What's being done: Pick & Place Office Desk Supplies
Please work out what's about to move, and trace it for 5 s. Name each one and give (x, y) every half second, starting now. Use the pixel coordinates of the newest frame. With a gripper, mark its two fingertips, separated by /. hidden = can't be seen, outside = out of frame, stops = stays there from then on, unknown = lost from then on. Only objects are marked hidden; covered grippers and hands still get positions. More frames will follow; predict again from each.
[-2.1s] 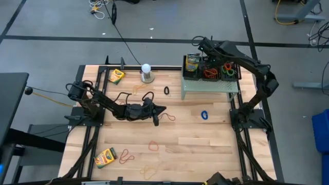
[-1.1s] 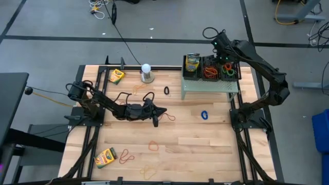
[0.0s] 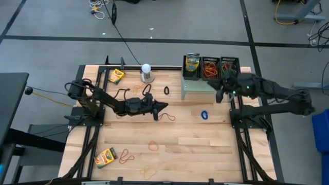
orange rubber band: (154, 146) (154, 146) (154, 146) (154, 146) (154, 146) (154, 146) (148, 143) hidden (147, 146) (149, 144) (149, 142)
robot's left gripper: (168, 105)/(168, 105) (162, 115)/(163, 115) (157, 127)/(158, 128) (147, 136)/(149, 140) (151, 140)/(152, 143) (150, 141)/(150, 141) (154, 132)/(154, 132) (152, 139)/(152, 140) (148, 142)/(148, 145) (145, 140)/(145, 142) (144, 136)/(144, 136)
robot's right gripper: (207, 83)/(208, 82) (202, 100)/(202, 100) (202, 97)/(202, 96) (201, 99)/(201, 98) stops

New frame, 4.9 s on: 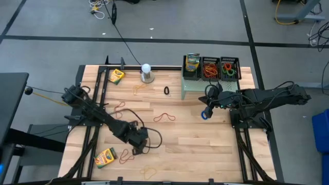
orange rubber band: (146, 145) (160, 129) (170, 119) (172, 118) (172, 118) (171, 115) (170, 112) (171, 109) (174, 113) (176, 128) hidden
robot's left gripper: (142, 139)/(142, 139) (164, 123)/(164, 123) (169, 120)/(169, 120) (170, 117)/(170, 117) (170, 117)/(170, 117) (170, 110)/(170, 111) (170, 112)/(170, 112) (170, 111)/(170, 112) (170, 112)/(170, 112) (160, 118)/(160, 118) (159, 118)/(159, 118)
robot's right gripper: (199, 99)/(199, 99) (197, 105)/(197, 105) (186, 115)/(187, 112) (174, 116)/(175, 111) (170, 115)/(170, 113) (170, 113)/(170, 113) (168, 108)/(168, 107) (167, 106)/(168, 106) (176, 111)/(176, 111) (178, 128)/(178, 125) (177, 126)/(178, 124)

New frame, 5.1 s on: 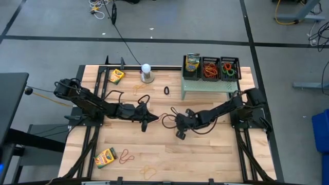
orange rubber band: hidden (182, 106) (207, 78) (210, 67) (210, 69) stops
robot's left gripper: (159, 118)/(159, 118) (159, 116)/(159, 116) (160, 109)/(160, 109) (160, 108)/(160, 109) (160, 107)/(160, 107) (158, 100)/(158, 100) (150, 91)/(150, 91) (152, 82)/(152, 82) (136, 74)/(136, 74) (137, 69)/(137, 69) (136, 70)/(137, 69)
robot's right gripper: (178, 125)/(178, 125) (180, 122)/(180, 122) (204, 81)/(204, 81) (214, 65)/(214, 65) (214, 64)/(219, 62) (212, 63)/(218, 61) (204, 79)/(204, 78) (191, 98)/(191, 98) stops

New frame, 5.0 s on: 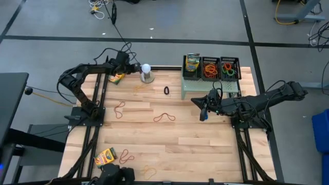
light bulb on metal base: (147, 73) (149, 72) (148, 72) (147, 73) (147, 73) (147, 73) (147, 73) (147, 72) (150, 68) (154, 69) (158, 69)
robot's left gripper: (136, 70)/(137, 69) (139, 70)/(141, 70) (138, 70)/(140, 70) (134, 72)/(134, 72) (141, 76)/(143, 78) (141, 73)/(147, 77) (144, 69)/(150, 74) (146, 70)/(150, 73) (150, 64)/(154, 66) (160, 66)/(163, 69) (161, 66)/(166, 69)

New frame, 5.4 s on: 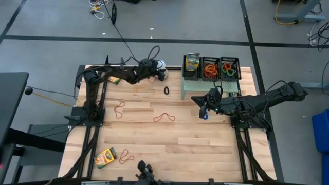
purple hair tie: hidden hidden hidden hidden hidden (146, 73) (146, 73) (143, 73) (149, 90) (160, 108) (168, 112)
robot's left gripper: (161, 66)/(166, 70) (160, 68)/(165, 73) (160, 70)/(164, 74) (161, 69)/(167, 74) (150, 73)/(154, 78) (142, 72)/(143, 72) (140, 72)/(145, 73) (140, 72)/(140, 73) (147, 89)/(147, 89) (159, 108)/(159, 108) (170, 112)/(170, 112)
robot's right gripper: (192, 98)/(192, 97) (192, 98)/(192, 98) (192, 98)/(192, 98) (191, 98)/(192, 98) (191, 98)/(192, 98) (192, 98)/(192, 98) (192, 98)/(192, 98) (192, 98)/(192, 98) (189, 105)/(189, 105) (175, 116)/(177, 115) (171, 115)/(173, 113)

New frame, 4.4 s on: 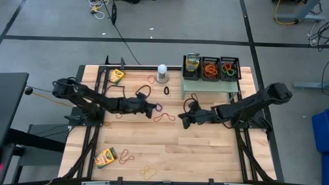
purple hair tie: (158, 107) (166, 111) (177, 110) (197, 96) hidden hidden hidden (226, 73) stops
robot's left gripper: (156, 105)/(156, 106) (169, 112)/(169, 112) (168, 112)/(169, 114) (165, 104)/(166, 107) (170, 106)/(170, 106) (168, 104)/(168, 104) (161, 92)/(161, 92) (143, 85)/(143, 85) (142, 79)/(145, 80) (145, 77)/(149, 78) (146, 78)/(146, 78)
robot's right gripper: (178, 116)/(179, 115) (171, 114)/(173, 113) (174, 112)/(175, 111) (205, 86)/(206, 86) (230, 65)/(231, 65) (227, 66)/(233, 65) (229, 71)/(234, 70) (214, 87)/(214, 87) (204, 95)/(204, 95) stops

